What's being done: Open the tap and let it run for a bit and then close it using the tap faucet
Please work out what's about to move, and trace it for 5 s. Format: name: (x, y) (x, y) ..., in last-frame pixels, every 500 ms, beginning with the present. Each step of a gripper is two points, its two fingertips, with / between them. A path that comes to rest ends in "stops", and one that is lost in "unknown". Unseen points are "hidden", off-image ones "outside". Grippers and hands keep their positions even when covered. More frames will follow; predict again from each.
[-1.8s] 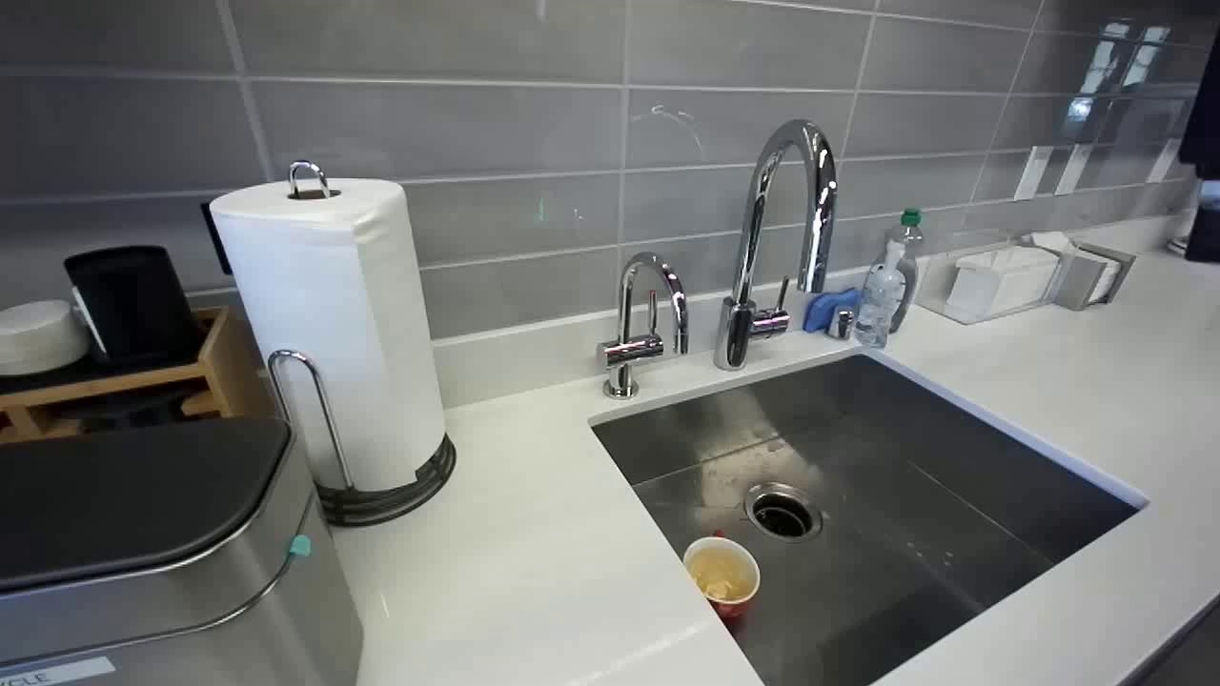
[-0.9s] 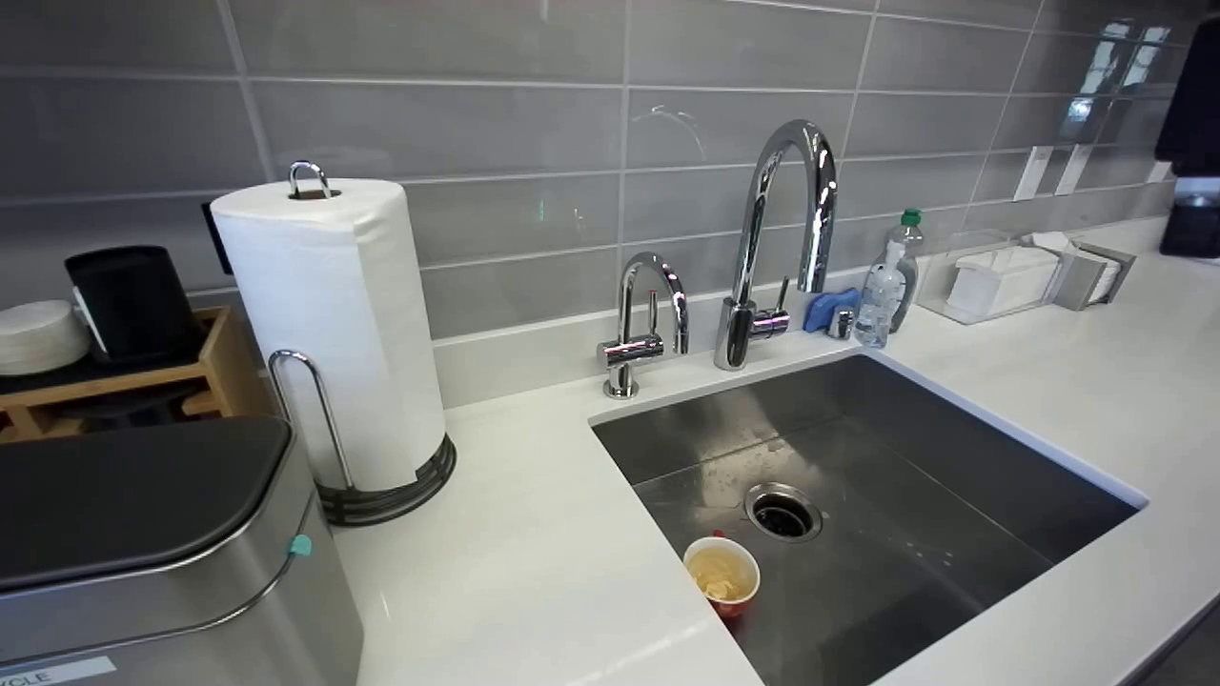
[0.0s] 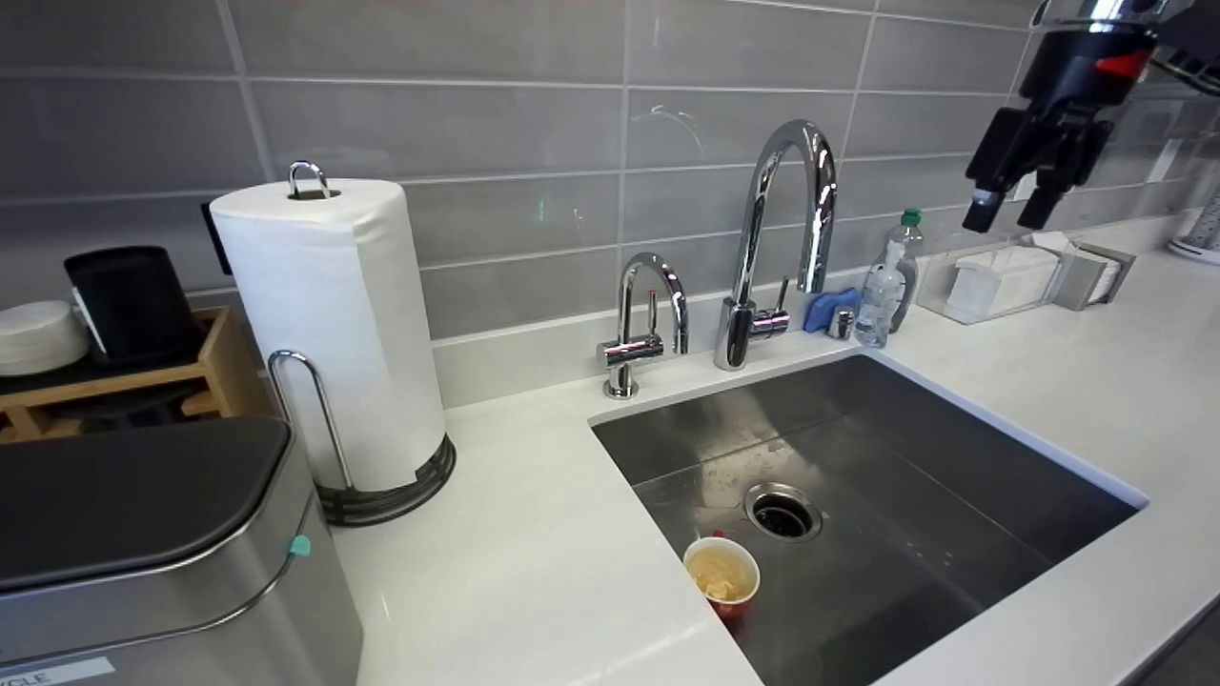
gripper: (1027, 228)/(977, 232) (957, 205)/(905, 201) (944, 193)/(891, 182) (944, 193)/(891, 182) (898, 210)/(847, 203) (855, 253)/(808, 253) (835, 273)/(790, 274) (813, 280)/(783, 280) (804, 287)/(781, 286) (794, 290)/(788, 289) (796, 293)/(791, 292)

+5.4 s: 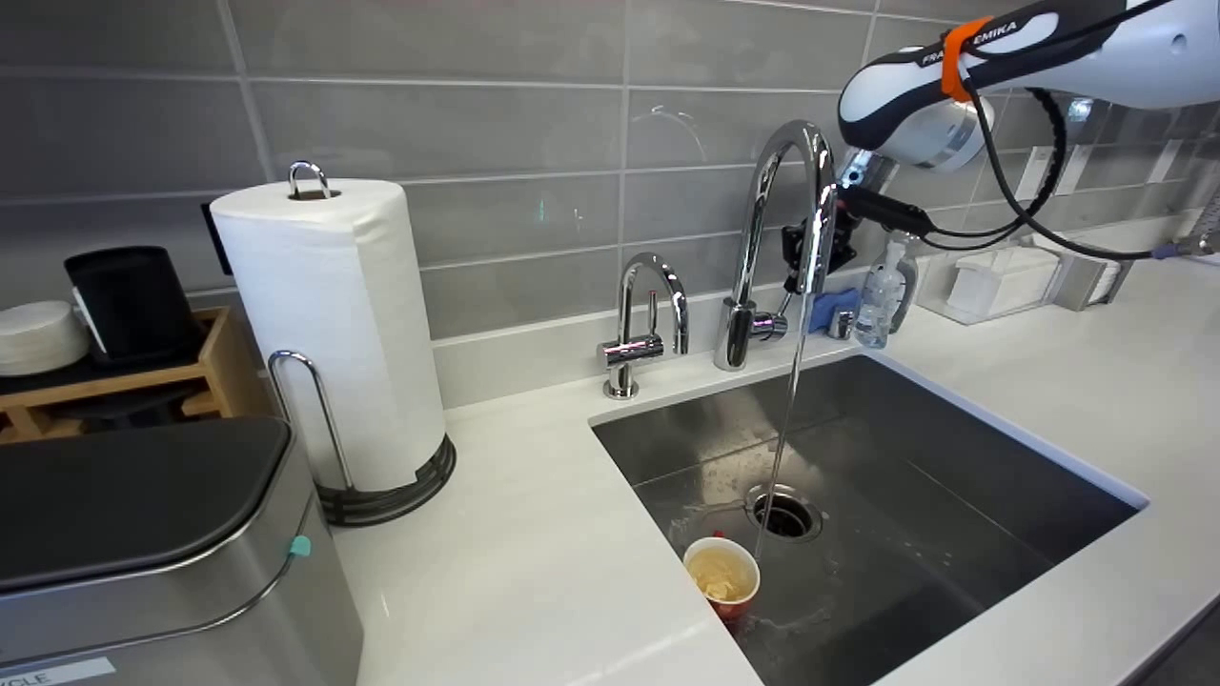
tall chrome gooseneck spout: (785, 206) (785, 206) (785, 206) (785, 206) (785, 206) (785, 206) (785, 206) (785, 206) (799, 206) (810, 206) (810, 206)
gripper: (797, 294)/(791, 293) (797, 294)/(791, 293) (797, 294)/(791, 293) (797, 294)/(791, 293) (795, 293)/(790, 292) (791, 289)/(786, 288) (791, 288)/(786, 288) (774, 263)/(749, 252) (829, 258)/(785, 248) (942, 238)/(894, 241) (1001, 176)/(954, 175)

